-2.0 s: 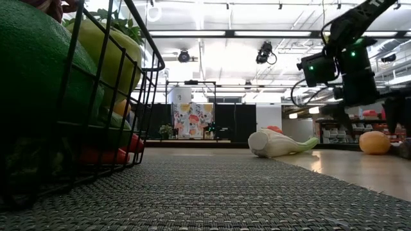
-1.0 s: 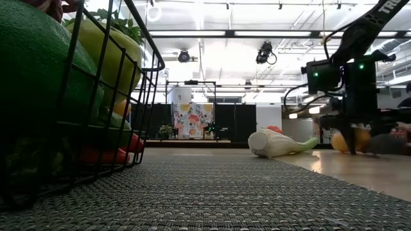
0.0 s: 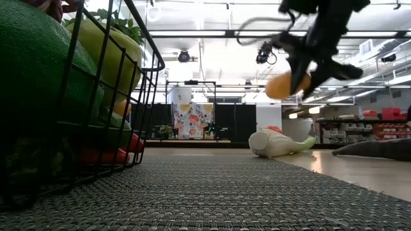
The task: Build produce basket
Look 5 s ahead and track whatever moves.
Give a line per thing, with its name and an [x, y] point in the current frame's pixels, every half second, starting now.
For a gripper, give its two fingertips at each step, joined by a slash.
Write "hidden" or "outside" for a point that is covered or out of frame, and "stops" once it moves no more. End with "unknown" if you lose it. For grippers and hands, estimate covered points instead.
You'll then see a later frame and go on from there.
orange-yellow mango: [288, 85] [245, 14] hidden hidden [127, 46] [125, 42] [131, 47] [137, 49] stops
robot's right gripper: [294, 97]/[304, 102] [242, 5]/[247, 19] outside outside outside/[137, 9] [143, 5]/[149, 56] [183, 14]/[194, 61] [211, 75]/[233, 93] [265, 107]/[292, 108] [266, 129]/[307, 131] [257, 150]/[294, 161]

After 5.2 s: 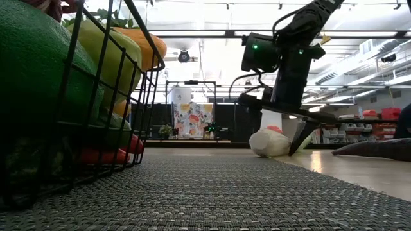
white and green celery: [277, 142] [255, 110] [234, 77] [212, 44] hidden hidden hidden hidden hidden hidden hidden
robot's right gripper: [259, 151]/[293, 160] [250, 136]/[263, 142] [213, 73]/[218, 86] [203, 43]/[209, 56] [186, 16]/[194, 30] outside outside outside outside outside outside

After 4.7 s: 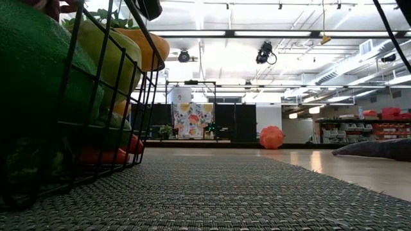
ridged red-orange fruit: [272, 137] [272, 137] [272, 137] [272, 137] [272, 137] [272, 137] [272, 137] [272, 137] [274, 138] [266, 133] [237, 99]
robot's right gripper: outside outside outside outside [200, 21]/[219, 30] [230, 66]/[249, 63] [247, 103]/[261, 95] [267, 126]/[280, 120] [268, 138]/[284, 132] [267, 140]/[282, 137] [234, 103]/[246, 113]

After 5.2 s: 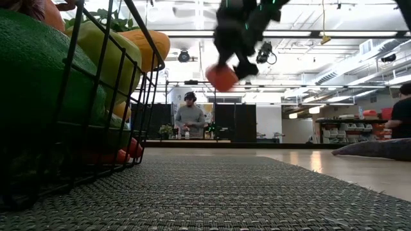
ridged red-orange fruit: [222, 78] [178, 14] hidden [132, 1] [122, 5] [119, 6] [116, 6] stops
purple sweet potato: [381, 150] [381, 150] [381, 150] [381, 150] [381, 150] [381, 150] [381, 150] [381, 150] [381, 150] [381, 150] [371, 149]
robot's right gripper: [220, 75]/[231, 90] outside/[164, 6] outside outside/[141, 10] outside outside/[169, 19] [242, 48]/[269, 64] [336, 98]/[359, 85] [399, 138]/[409, 121] outside [401, 145]/[396, 146]

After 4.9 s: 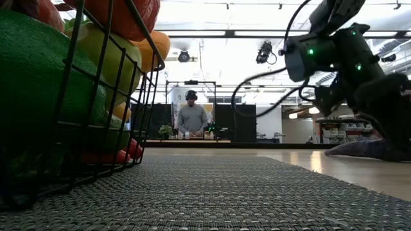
purple sweet potato: [375, 150] [356, 147] [344, 148] [343, 149] [323, 112] [298, 65] [283, 37] hidden hidden hidden hidden
robot's right gripper: [406, 151]/[400, 149] [363, 126]/[363, 127] [322, 92]/[322, 93] [321, 107]/[342, 120] [346, 154]/[367, 158] [329, 137]/[338, 141] outside/[263, 6] outside outside outside outside

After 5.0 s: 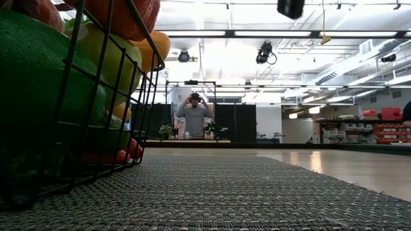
robot's left gripper: outside outside outside outside outside outside outside outside outside [108, 16]/[108, 16] [110, 23]/[110, 22]
robot's right gripper: outside outside/[267, 9] outside/[264, 12] outside/[265, 11] outside outside outside outside outside outside [297, 11]/[297, 11]

